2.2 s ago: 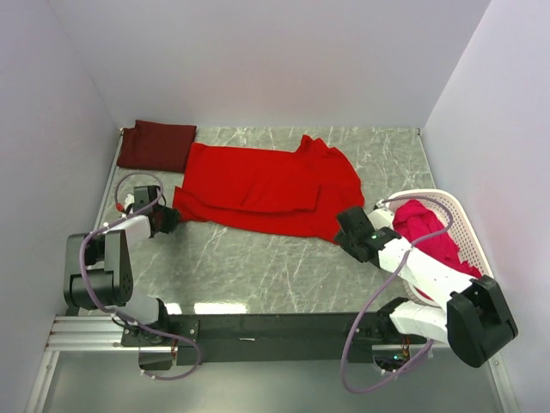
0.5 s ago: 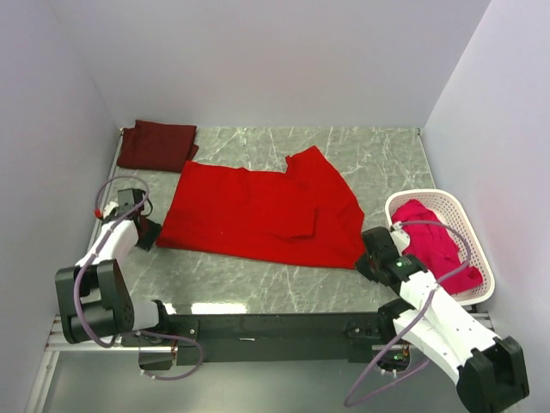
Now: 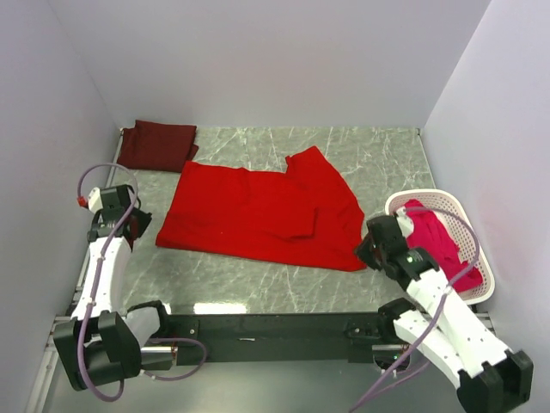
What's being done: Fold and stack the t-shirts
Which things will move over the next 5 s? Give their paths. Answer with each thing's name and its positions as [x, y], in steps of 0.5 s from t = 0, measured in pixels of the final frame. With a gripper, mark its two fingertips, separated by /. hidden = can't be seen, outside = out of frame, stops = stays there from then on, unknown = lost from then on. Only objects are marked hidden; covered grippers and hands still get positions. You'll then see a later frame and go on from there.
robot's left gripper: [145, 223]/[146, 221] [184, 236]/[184, 236] [183, 239]/[183, 239] [180, 240]/[180, 240] [175, 244]/[175, 243] [170, 257]/[173, 251] [159, 163]/[168, 153] [180, 167]/[191, 163] stops
robot's right gripper: [354, 251]/[359, 255] [332, 241]/[332, 241] [310, 231]/[310, 231] [300, 220]/[300, 220] [305, 221]/[306, 221] [312, 225]/[318, 227] [317, 153]/[330, 160] [318, 151]/[332, 157] [321, 147]/[335, 153] stops

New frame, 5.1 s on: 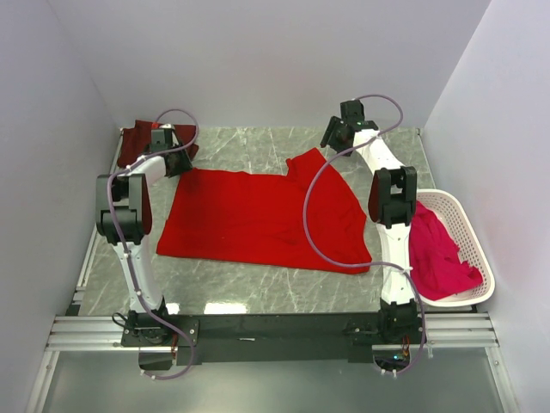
bright red t-shirt: [269, 218] [269, 218] [269, 218] [269, 218] [269, 217] [268, 215] [265, 212] [264, 217] [263, 223] stops
robot's left gripper: [182, 171]/[191, 168] [186, 172]/[190, 170] [189, 170]/[189, 170] [189, 170]/[190, 170] [189, 167]/[189, 167] [184, 156]/[184, 156] [181, 160]/[181, 160] [175, 168]/[175, 168] [171, 179]/[171, 179] [170, 191]/[170, 191] [170, 202]/[173, 199]
robot's right gripper: [323, 147]/[336, 153] [320, 149]/[333, 156] [320, 152]/[331, 159] [320, 162]/[325, 164] [325, 163]/[325, 163] [332, 147]/[332, 147] [337, 167]/[337, 167] [340, 182]/[340, 182] [341, 204]/[341, 204] [340, 217]/[340, 217] [339, 226]/[340, 226]

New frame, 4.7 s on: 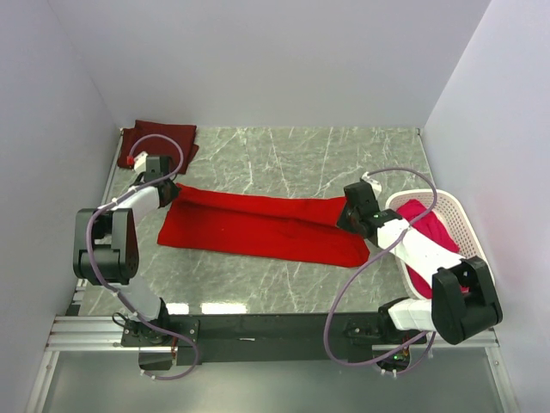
robot's left gripper: [171, 195]/[171, 195] [162, 203]/[169, 196] [182, 186]/[188, 180] [197, 200]/[202, 195] [195, 207]/[200, 203] [194, 212]/[199, 207] [193, 219]/[198, 215] [195, 211]/[199, 206] [185, 203]/[189, 197] [176, 216]/[179, 210] [175, 217]/[178, 211]
robot's right gripper: [340, 222]/[340, 222] [335, 226]/[344, 230] [331, 206]/[342, 210] [310, 194]/[322, 197] [307, 197]/[310, 197] [307, 206]/[307, 206] [304, 219]/[304, 219] [301, 194]/[313, 196] [301, 200]/[312, 201] [308, 209]/[311, 209] [312, 214]/[312, 214]

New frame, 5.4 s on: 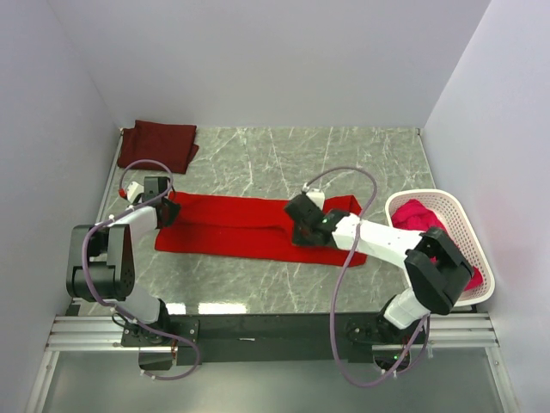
robot's left gripper: [172, 217]/[175, 211] [174, 213]/[177, 207] [193, 197]/[198, 192] [245, 200]/[251, 197] [280, 211]/[287, 210] [279, 226]/[287, 225] [285, 250]/[296, 249] [290, 250]/[296, 250] [290, 246]/[290, 246] [282, 247]/[289, 247] [252, 206]/[260, 205]
robot's right gripper: [298, 239]/[298, 239] [300, 235]/[312, 238] [328, 215]/[341, 220] [330, 219]/[330, 219] [324, 241]/[324, 241] [332, 256]/[332, 256] [332, 255]/[333, 255] [332, 255]/[333, 255] [333, 253]/[333, 253] [328, 250]/[337, 254] [331, 229]/[341, 234]

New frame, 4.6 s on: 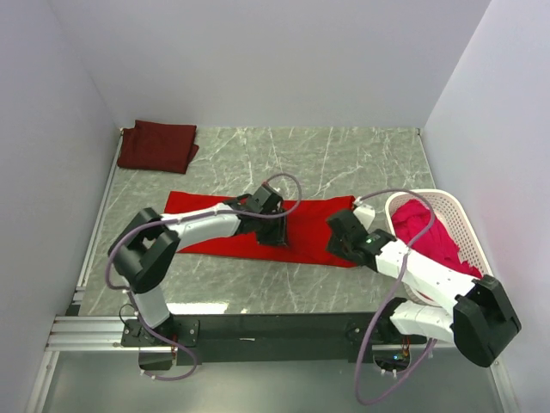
bright red t-shirt: [262, 229] [262, 229] [263, 223] [282, 230] [284, 232] [284, 232] [283, 233] [289, 218] [290, 214] stops
robot's left gripper: [277, 244]/[288, 244] [247, 212]/[254, 210] [234, 225]/[239, 223] [282, 255]/[289, 252] [268, 222]/[281, 220] [225, 249]/[234, 247] [225, 271]/[232, 267] [238, 286]/[247, 281] [248, 228]/[265, 223] [244, 197]/[258, 195] [239, 248]/[249, 247]
robot's right gripper: [330, 246]/[340, 250] [329, 231]/[339, 236] [324, 206]/[334, 212] [319, 169]/[329, 174] [327, 162]/[339, 167] [321, 205]/[332, 211] [318, 199]/[329, 205] [316, 172]/[326, 177] [317, 161]/[331, 165] [332, 175]/[346, 181] [293, 266]/[306, 269]

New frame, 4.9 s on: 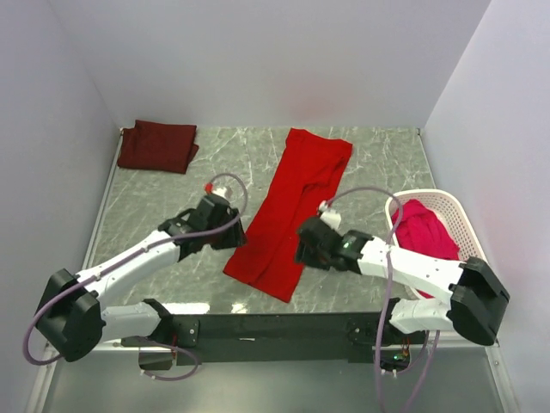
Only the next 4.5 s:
robot's left gripper: [234, 242]/[246, 241] [254, 281]/[258, 281] [254, 285]/[263, 286] [223, 266]/[234, 263] [222, 270]/[234, 267] [225, 267]/[234, 264] [234, 274]/[234, 274] [242, 298]/[242, 298] [255, 267]/[255, 267] [268, 213]/[268, 213]
robot's right gripper: [295, 257]/[310, 261] [282, 290]/[294, 293] [280, 297]/[293, 300] [284, 297]/[296, 303] [285, 297]/[295, 303] [283, 298]/[290, 302] [290, 301]/[290, 301] [312, 322]/[312, 322] [317, 286]/[317, 286] [325, 238]/[325, 238]

